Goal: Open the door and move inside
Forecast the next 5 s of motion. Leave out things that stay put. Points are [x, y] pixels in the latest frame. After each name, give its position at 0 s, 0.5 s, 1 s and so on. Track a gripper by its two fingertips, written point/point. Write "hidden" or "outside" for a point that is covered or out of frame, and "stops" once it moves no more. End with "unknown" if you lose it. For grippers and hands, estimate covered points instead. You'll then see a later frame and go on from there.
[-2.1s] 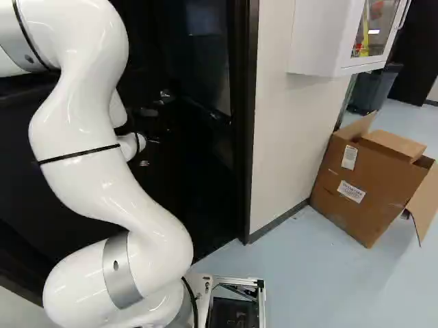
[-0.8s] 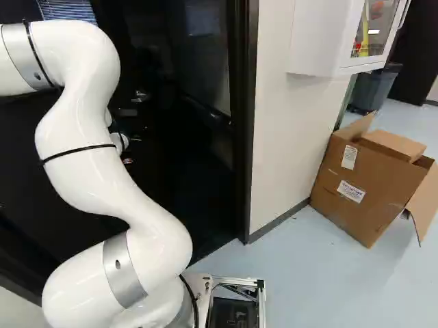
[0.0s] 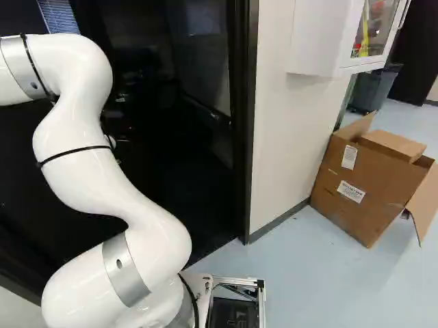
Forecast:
dark door: [71, 138] [66, 139] [61, 141] [56, 144] [51, 146] [47, 149] [45, 151] [43, 153] [41, 154] [40, 156] [39, 157]
black robot gripper: [106, 128]/[135, 126] [96, 130]/[125, 128] [86, 132]/[114, 130] [74, 135]/[103, 132] [65, 136]/[94, 134] [58, 138]/[87, 136] [55, 139]/[84, 137] [65, 139]/[95, 137] [78, 139]/[109, 137] [88, 139]/[121, 137] [95, 138]/[129, 137]

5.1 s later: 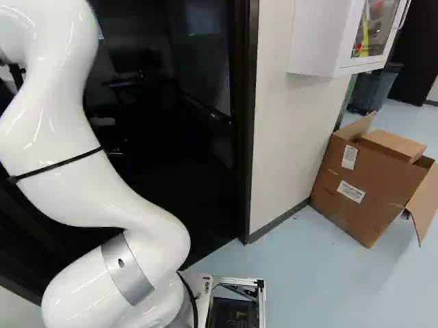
black robot gripper: [96, 138]/[131, 137] [101, 137]/[136, 137] [106, 137]/[141, 136] [111, 136]/[147, 135] [119, 136]/[157, 135] [130, 136]/[169, 135] [141, 136]/[180, 135] [151, 135]/[191, 135] [160, 136]/[201, 136] [169, 136]/[210, 137] [174, 136]/[216, 137]

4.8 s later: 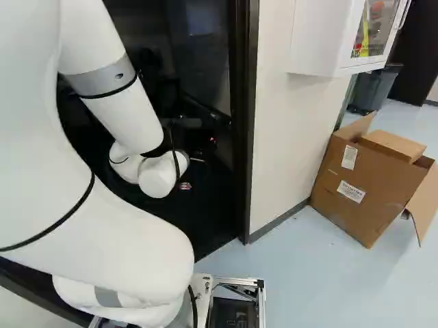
dark door: [38, 158] [38, 158] [40, 157] [42, 155] [47, 153] [62, 147] [77, 142] [84, 142] [87, 145] [83, 150] [79, 157]

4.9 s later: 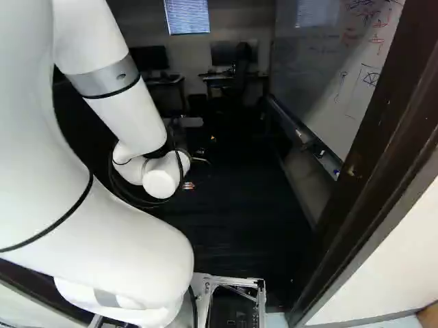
dark door: [79, 156] [78, 164] [77, 172] [73, 180] [68, 188] [62, 198] [55, 208] [49, 221] [44, 233] [39, 245] [37, 250]

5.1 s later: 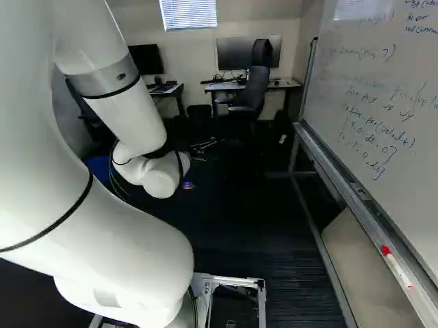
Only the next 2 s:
black robot gripper: [175, 135]/[217, 137] [175, 135]/[217, 137] [176, 137]/[218, 138] [177, 141]/[220, 142] [178, 145]/[222, 147]

